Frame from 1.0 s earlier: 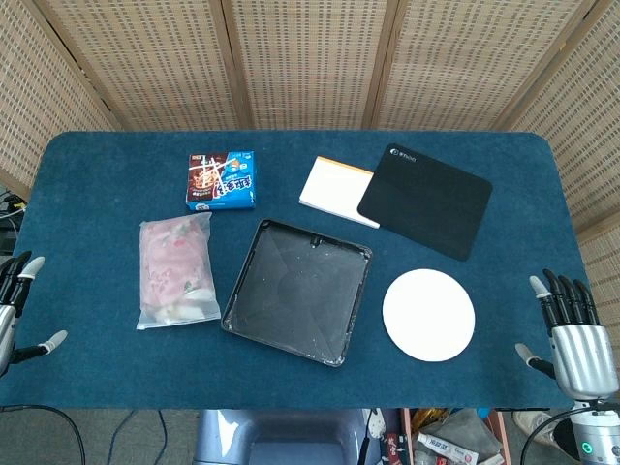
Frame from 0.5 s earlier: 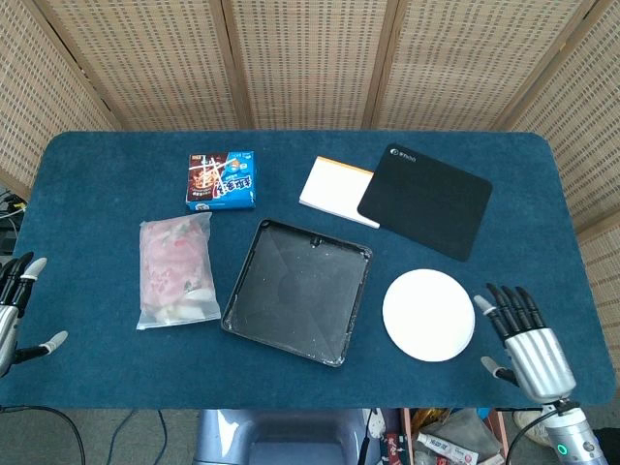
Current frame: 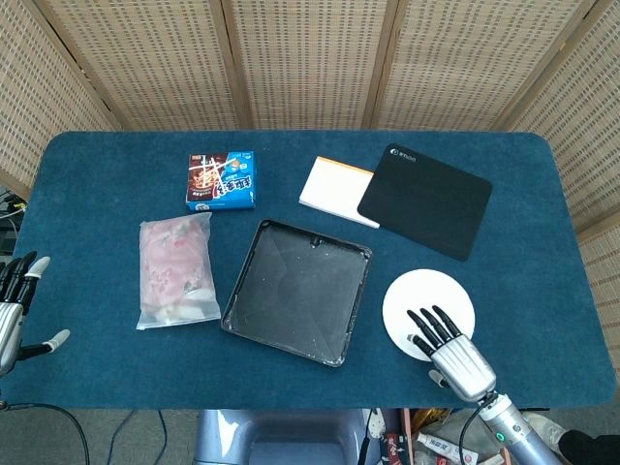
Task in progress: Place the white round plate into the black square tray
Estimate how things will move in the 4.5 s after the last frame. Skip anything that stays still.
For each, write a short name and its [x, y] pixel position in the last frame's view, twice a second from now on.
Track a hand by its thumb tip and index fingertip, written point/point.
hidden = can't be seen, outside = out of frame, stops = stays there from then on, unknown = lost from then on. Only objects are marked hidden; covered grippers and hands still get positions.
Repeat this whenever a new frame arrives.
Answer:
white round plate: [428, 315] [428, 315] [428, 311] [428, 294] [426, 282] [420, 274] [374, 248] [282, 280] [298, 276] [299, 279]
left robot hand: [68, 331]/[48, 259] [71, 331]/[51, 258] [67, 330]/[47, 257] [68, 330]/[48, 258] [69, 329]/[48, 256] [68, 329]/[48, 257] [68, 325]/[47, 252] stops
right robot hand: [431, 372]/[410, 337] [429, 366]/[409, 334] [427, 356]/[414, 331] [426, 333]/[418, 314] [431, 319]/[425, 299] [434, 313]/[429, 292] [400, 294]/[387, 273] [298, 308]/[290, 297] [304, 296]/[294, 287] [340, 277]/[315, 255]

